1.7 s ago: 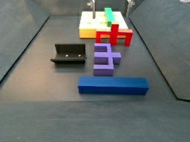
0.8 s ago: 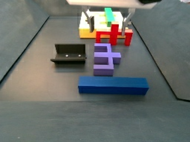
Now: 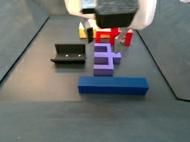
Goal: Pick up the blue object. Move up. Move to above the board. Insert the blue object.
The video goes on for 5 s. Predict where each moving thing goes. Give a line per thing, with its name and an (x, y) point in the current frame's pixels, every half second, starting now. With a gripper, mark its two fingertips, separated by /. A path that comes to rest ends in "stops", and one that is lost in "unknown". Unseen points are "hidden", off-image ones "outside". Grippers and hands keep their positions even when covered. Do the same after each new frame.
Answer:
gripper: (90, 41)/(115, 51) (93, 45)/(114, 57) (98, 56)/(114, 73) (101, 63)/(112, 83) (107, 67)/(116, 87) (111, 72)/(118, 92) (115, 75)/(122, 96) (113, 77)/(117, 97) (114, 77)/(119, 97) (115, 81)/(116, 91) (115, 81)/(117, 90)

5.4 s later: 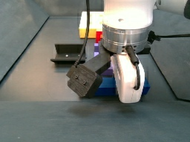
long blue block: (114, 86) (113, 79) (119, 44) hidden hidden hidden hidden hidden hidden hidden hidden
gripper: (115, 81)/(117, 91) (115, 75)/(117, 85) (122, 41)/(125, 50) outside outside outside outside outside outside outside outside

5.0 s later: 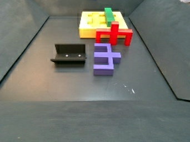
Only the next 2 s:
long blue block: hidden (88, 5) (92, 13) (94, 16) (96, 17)
gripper: outside (85, 2)/(93, 3) (88, 11)/(94, 11) (90, 14)/(97, 14) (92, 15)/(99, 15)

